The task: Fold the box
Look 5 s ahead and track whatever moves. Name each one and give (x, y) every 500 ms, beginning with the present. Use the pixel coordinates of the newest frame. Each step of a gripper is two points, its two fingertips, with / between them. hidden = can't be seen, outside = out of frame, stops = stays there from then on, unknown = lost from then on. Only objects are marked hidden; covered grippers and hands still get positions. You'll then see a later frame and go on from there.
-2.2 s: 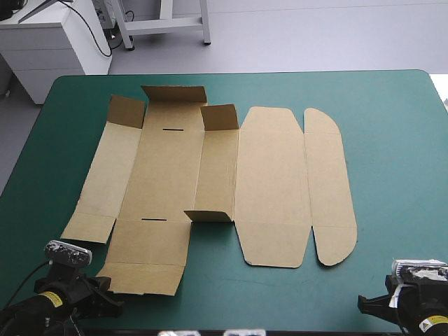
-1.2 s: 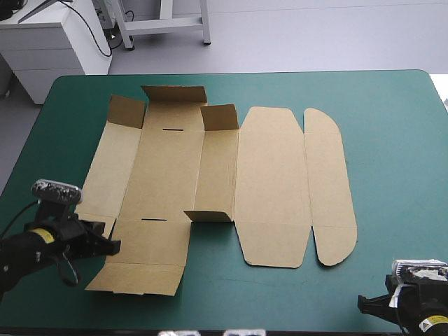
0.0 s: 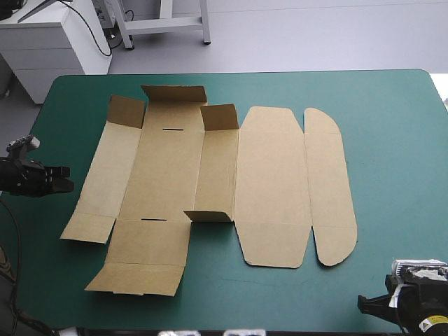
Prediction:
brown cardboard box: (212, 188) (212, 188) (212, 188) (212, 188) (213, 188) (214, 188) (215, 188) (224, 202) (241, 218) (255, 218) (271, 220)
left gripper: (62, 190)/(73, 186) (61, 183)/(71, 180) (68, 194)/(81, 186) (85, 197)/(96, 188) (105, 192)/(112, 183) (114, 188)/(117, 184) (114, 188)/(116, 186) (126, 180)/(129, 178) (160, 160)/(163, 160) (199, 145)/(200, 145) (230, 131)/(231, 129)

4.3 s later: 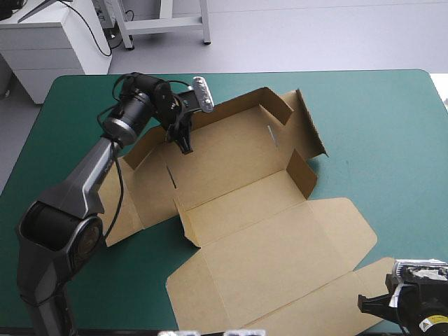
brown cardboard box: (249, 218) (264, 219) (280, 220) (292, 223) (292, 223) (292, 223) (292, 223) (292, 223) (290, 223) stops
left gripper: (186, 150)/(188, 152) (217, 137)/(218, 136) (248, 123)/(248, 120) (270, 122)/(270, 117) (270, 123)/(270, 118) stops
right gripper: (389, 281)/(419, 281) (389, 279)/(419, 280) (390, 277)/(420, 278) (390, 274)/(420, 275) (405, 218)/(435, 220) (416, 131)/(443, 134) (397, 108)/(421, 108) (385, 117)/(408, 118) (381, 132)/(403, 130) (373, 157)/(396, 158) (371, 168)/(394, 168)

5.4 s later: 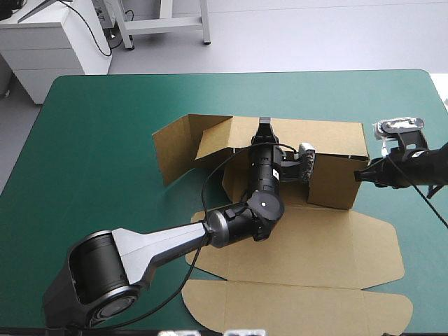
brown cardboard box: (283, 225) (283, 225) (282, 224) (280, 219) (278, 216) (279, 214) (280, 218) (282, 219) (282, 219) (281, 219) (278, 223)
left gripper: (265, 125)/(265, 120) (265, 125)/(265, 120) (263, 124)/(263, 119) (257, 123)/(256, 118) (253, 123)/(252, 118) (256, 123)/(256, 118) (260, 126)/(261, 119) (266, 138)/(272, 123) (266, 135)/(279, 126) (265, 132)/(286, 129) (184, 112)/(212, 113)
right gripper: (374, 182)/(394, 180) (370, 193)/(387, 188) (347, 170)/(364, 180) (336, 159)/(352, 170) (329, 149)/(344, 160) (332, 143)/(345, 153) (339, 148)/(348, 153) (342, 148)/(349, 153) stops

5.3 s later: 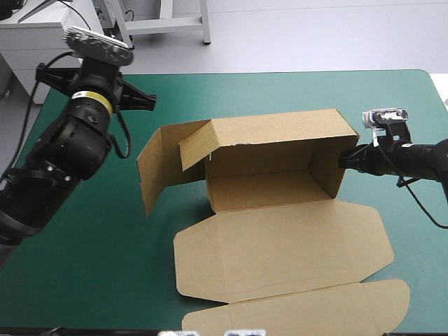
brown cardboard box: (274, 227) (257, 232) (260, 233) (261, 230) (258, 219) (256, 212) (255, 209) (255, 209) (255, 209) (253, 204) (242, 185)
left gripper: (103, 92)/(137, 95) (42, 111)/(74, 112) (54, 134)/(82, 135) (54, 134)/(82, 136) (55, 135)/(83, 137) (56, 136)/(84, 138) (56, 137)/(84, 139) (56, 138)/(84, 140) (57, 138)/(85, 140) (59, 137)/(87, 140) (57, 127)/(79, 124)
right gripper: (341, 154)/(348, 158) (342, 165)/(350, 169) (342, 172)/(350, 175) (315, 147)/(325, 150) (309, 149)/(319, 151) (307, 144)/(321, 144) (310, 131)/(328, 131) (311, 138)/(328, 138) (307, 152)/(322, 152) (305, 149)/(316, 148) (313, 130)/(323, 130)

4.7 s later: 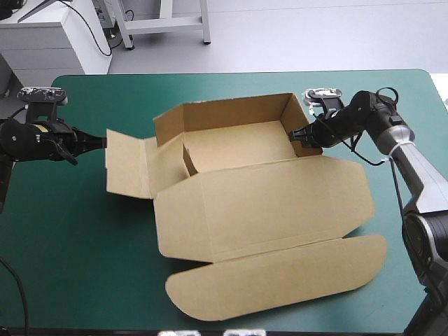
brown cardboard box: (252, 202) (235, 176) (226, 163) (226, 169) (222, 176) (219, 183) (218, 185) (216, 187) (223, 192) (231, 199) (230, 206)
left gripper: (59, 137)/(87, 139) (56, 121)/(74, 115) (65, 113)/(78, 100) (86, 116)/(99, 102) (94, 124)/(106, 112) (101, 131)/(113, 122) (114, 133)/(126, 123) (126, 135)/(140, 125) (134, 140)/(150, 132) (133, 150)/(153, 146) (127, 162)/(144, 158)
right gripper: (305, 145)/(314, 144) (319, 121)/(328, 122) (326, 107)/(335, 108) (317, 108)/(326, 109) (298, 111)/(306, 112) (278, 113)/(287, 114) (273, 115)/(282, 116) (269, 117)/(277, 118) (267, 124)/(276, 123) (266, 133)/(275, 131) (262, 140)/(271, 137)

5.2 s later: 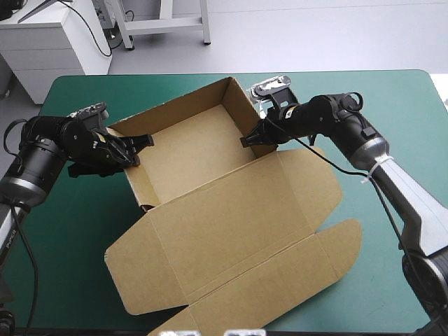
brown cardboard box: (228, 210) (231, 209) (235, 202) (234, 225) (235, 231) (240, 234) stops
left gripper: (125, 167)/(137, 162) (126, 163)/(136, 160) (148, 127)/(159, 125) (172, 141)/(181, 140) (176, 149)/(190, 150) (179, 154)/(201, 156) (171, 147)/(199, 150) (138, 120)/(164, 124) (79, 111)/(110, 114) (57, 164)/(91, 169) (70, 235)/(100, 241)
right gripper: (260, 142)/(270, 139) (265, 143)/(275, 140) (290, 143)/(300, 142) (293, 166)/(302, 165) (290, 174)/(302, 173) (290, 176)/(307, 174) (292, 167)/(313, 165) (294, 143)/(315, 140) (293, 139)/(314, 137) (291, 140)/(312, 139) (290, 145)/(311, 143)

